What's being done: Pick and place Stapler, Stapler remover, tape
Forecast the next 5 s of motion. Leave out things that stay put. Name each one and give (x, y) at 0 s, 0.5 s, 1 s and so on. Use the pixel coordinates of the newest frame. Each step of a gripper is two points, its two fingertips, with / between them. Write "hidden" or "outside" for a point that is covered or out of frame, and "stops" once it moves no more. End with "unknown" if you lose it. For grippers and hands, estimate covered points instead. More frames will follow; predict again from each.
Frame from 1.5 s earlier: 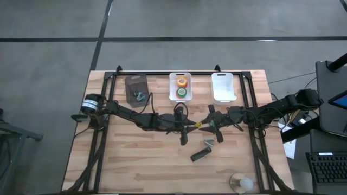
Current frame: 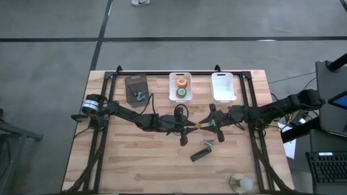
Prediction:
small yellow stapler: (198, 126) (198, 125) (197, 125) (200, 122) (214, 105) hidden hidden hidden hidden (228, 99) (228, 99)
robot's right gripper: (200, 128)/(199, 124) (200, 129)/(199, 124) (199, 127)/(199, 125) (199, 126)/(199, 124) (206, 113)/(206, 111) (227, 95)/(229, 93) (228, 94)/(230, 92) (227, 97)/(229, 95) (224, 95)/(229, 92) (220, 101)/(224, 97) (217, 121)/(219, 116)

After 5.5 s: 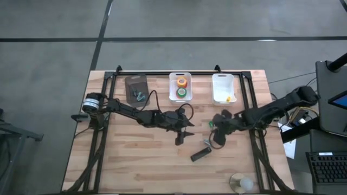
large black stapler: (201, 154) (201, 154) (201, 154) (200, 154) (203, 144) (209, 121) (216, 101) (222, 94) (227, 88) hidden hidden
robot's left gripper: (194, 126)/(194, 134) (195, 128)/(195, 136) (197, 137)/(195, 145) (198, 137)/(195, 145) (198, 137)/(196, 145) (196, 143)/(192, 151) stops
robot's right gripper: (212, 131)/(214, 126) (208, 152)/(207, 146) (204, 157)/(203, 147) (203, 156)/(202, 150) (202, 155)/(202, 150) (204, 138)/(204, 133) (217, 102)/(220, 99) (225, 90)/(229, 88) (224, 89)/(228, 87) stops

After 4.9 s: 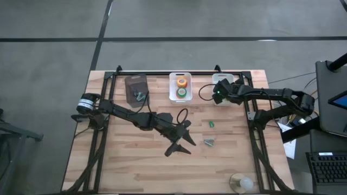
robot's right gripper: (222, 90)/(227, 87) (215, 96)/(221, 91) (211, 108)/(215, 103) (209, 124)/(213, 120) (210, 127)/(215, 123) (209, 127)/(213, 123) (210, 126)/(212, 123) (209, 125)/(210, 124) (208, 116)/(209, 114) (218, 98)/(220, 96) (220, 96)/(223, 94)

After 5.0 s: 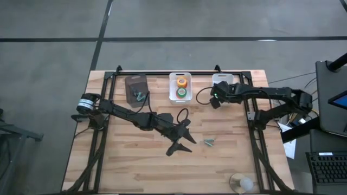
pale teal staple remover: (209, 142) (209, 142) (209, 142) (209, 142) (209, 142) (209, 142) (209, 142) (209, 142) (205, 138) (197, 137) (195, 139)
robot's right gripper: (220, 96)/(223, 94) (220, 98)/(223, 96) (219, 96)/(224, 93) (214, 111)/(217, 107) (213, 137)/(213, 133) (212, 140)/(213, 137) (211, 140)/(212, 138) (211, 140)/(211, 139) (208, 136)/(208, 136) (201, 134)/(201, 134) (197, 135)/(197, 135)

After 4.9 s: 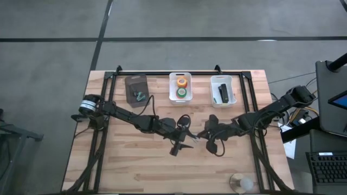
pale teal staple remover: (196, 139) (194, 139) (193, 139) (192, 138) (192, 138) (188, 133) (180, 121) (166, 104) (153, 88) hidden hidden
robot's left gripper: (196, 139)/(194, 147) (196, 139)/(194, 147) (196, 140)/(195, 144) (195, 142)/(195, 142) (193, 143)/(193, 143) (190, 135)/(190, 135) (185, 125)/(185, 125) (168, 103)/(168, 103) (156, 86)/(156, 86) (142, 87)/(142, 87) (145, 88)/(147, 90)
robot's right gripper: (198, 136)/(198, 135) (196, 135)/(196, 135) (195, 135)/(195, 135) (195, 135)/(195, 135) (195, 135)/(196, 131) (198, 137)/(200, 131) (205, 142)/(205, 138) (206, 139)/(206, 139) (206, 137)/(206, 137) stops

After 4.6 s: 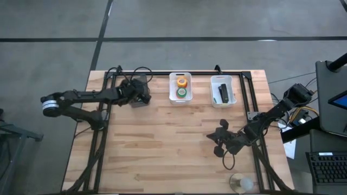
robot's left gripper: (142, 87)/(143, 87) (152, 91)/(154, 92) (164, 114)/(164, 114) (150, 117)/(150, 117) (142, 118)/(142, 118) (138, 119)/(138, 119) stops
robot's right gripper: (206, 136)/(206, 136) (204, 135)/(204, 135) (202, 129)/(202, 129) (209, 120)/(209, 120) (215, 118)/(215, 118) (219, 119)/(219, 119) stops

